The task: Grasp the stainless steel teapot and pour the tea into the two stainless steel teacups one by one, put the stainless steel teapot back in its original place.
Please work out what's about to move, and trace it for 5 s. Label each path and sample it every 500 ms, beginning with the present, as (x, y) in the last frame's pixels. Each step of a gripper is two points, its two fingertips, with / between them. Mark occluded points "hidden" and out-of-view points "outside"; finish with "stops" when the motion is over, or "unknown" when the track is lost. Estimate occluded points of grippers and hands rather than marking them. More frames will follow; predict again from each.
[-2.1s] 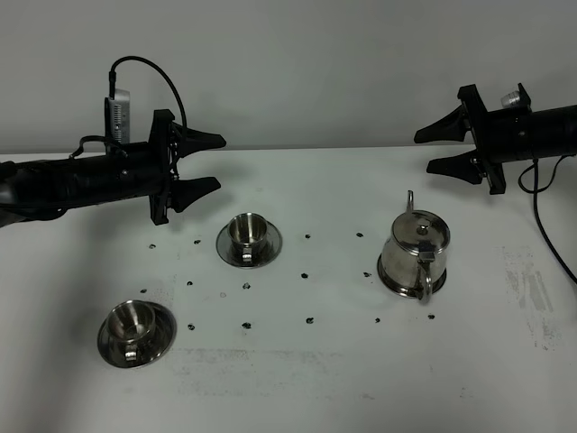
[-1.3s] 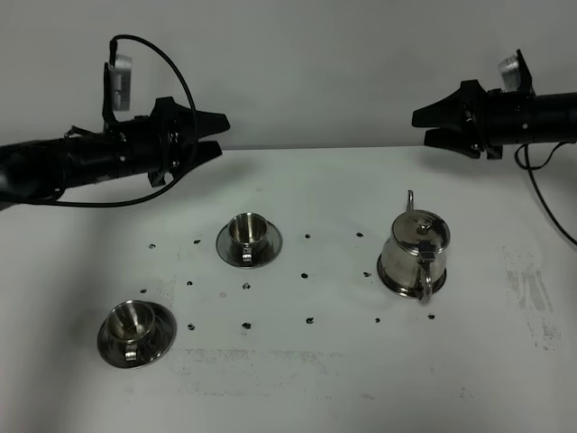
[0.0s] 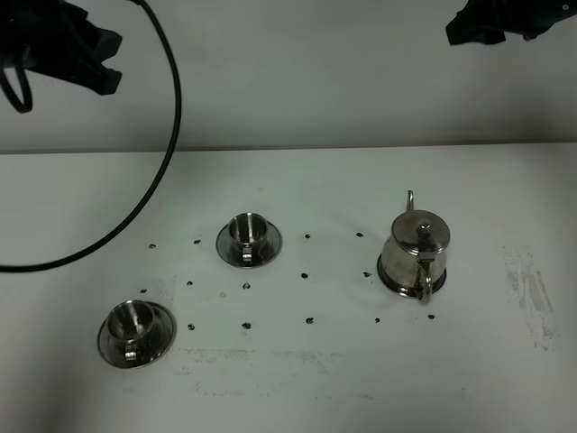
right gripper: (453, 35)/(448, 35) (465, 63)/(456, 65) (457, 107)/(445, 110) (444, 155)/(429, 160) (462, 193)/(441, 205) (463, 229)/(434, 240) (452, 256)/(417, 263) (447, 261)/(412, 269) (446, 255)/(410, 262) (446, 260)/(411, 268) (447, 270)/(414, 277)

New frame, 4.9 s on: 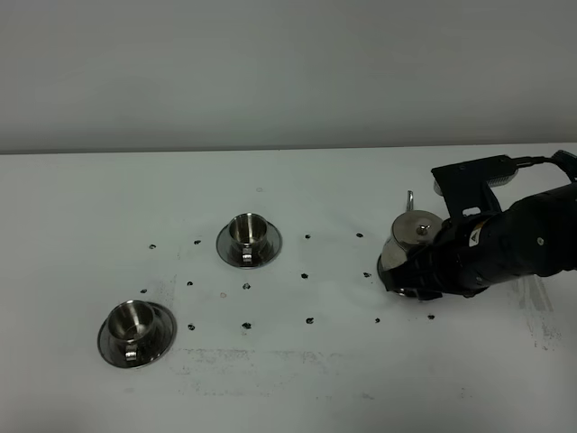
stainless steel teapot: (415, 250) (415, 250) (415, 250) (415, 250) (415, 250) (415, 248) (412, 239) (408, 229) (404, 219) (378, 212) (344, 206)
right gripper: (446, 268)/(413, 276) (448, 265)/(415, 271) (444, 253)/(410, 259) (445, 262)/(411, 268) (445, 268)/(413, 274) (435, 275)/(420, 279) (431, 269)/(420, 274) (429, 261)/(418, 266) (427, 253)/(417, 258) (406, 243)/(397, 248) (380, 232)/(371, 238)

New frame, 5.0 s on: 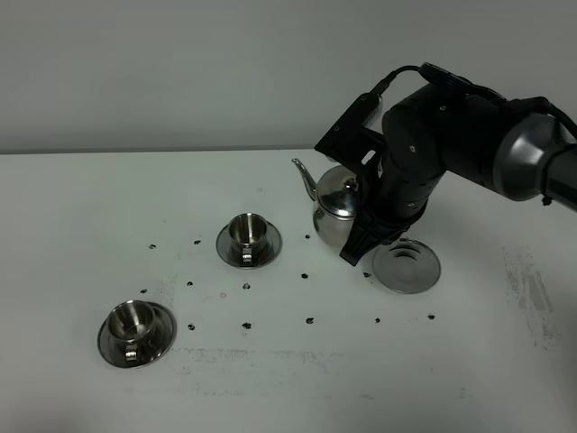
stainless steel teapot: (344, 206) (321, 210) (318, 217) (312, 212) (315, 215) (317, 218) (316, 224) (316, 220) (313, 212) stops
right gripper: (380, 232)/(371, 238) (364, 224)/(358, 232) (362, 223)/(359, 232) (357, 214)/(355, 223) (359, 214)/(356, 222) (360, 213)/(358, 221) (358, 214)/(357, 222) (359, 209)/(358, 217) (356, 200)/(356, 208) (352, 198)/(352, 207) (352, 196)/(352, 204)

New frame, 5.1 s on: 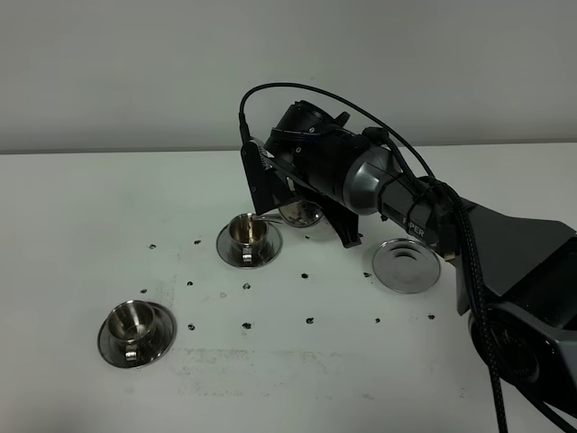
stainless steel teapot: (310, 211) (311, 209) (312, 207) (313, 206) (315, 203) (315, 203) (314, 204) (313, 205) (314, 204) stops
right gripper: (352, 196)/(352, 204) (353, 193)/(353, 201) (354, 190)/(354, 198) (355, 188)/(355, 196) (357, 185)/(357, 193) (356, 184)/(356, 192) (354, 184)/(355, 192) (354, 186)/(354, 194) (355, 183)/(356, 192) (356, 181)/(357, 189) (357, 180)/(358, 188)

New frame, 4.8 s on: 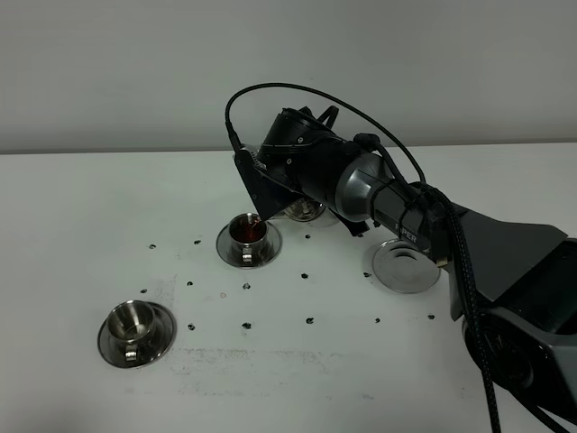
stainless steel teapot: (316, 201) (317, 198) (316, 196) (313, 202) (309, 206) (302, 204) (296, 203) (293, 208) (298, 233) (304, 256) (287, 262)
right gripper: (357, 180)/(358, 189) (358, 178)/(359, 186) (357, 175)/(358, 183) (353, 181)/(354, 190) (349, 189)/(350, 197) (343, 201)/(341, 209) (336, 213)/(331, 221) (333, 229)/(325, 236) (336, 254)/(328, 261) (340, 277)/(332, 284) (326, 277)/(320, 284)

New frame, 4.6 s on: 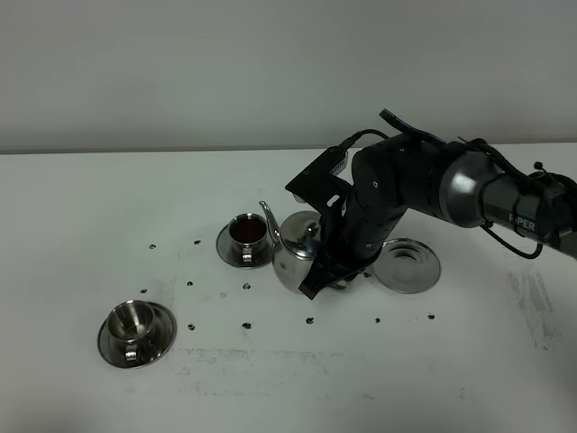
stainless steel teapot: (306, 252) (284, 263) (262, 274) (232, 297) (214, 299) (204, 294) (199, 295) (196, 297) (193, 299) (191, 298) (188, 299)
right gripper: (342, 273)/(334, 281) (324, 277)/(318, 285) (307, 281)/(303, 289) (278, 295)/(275, 304) (259, 289)/(258, 298) (247, 277)/(247, 286) (241, 274)/(241, 283) (236, 274)/(237, 283) (232, 273)/(232, 282) (228, 270)/(229, 279) (224, 270)/(225, 279)

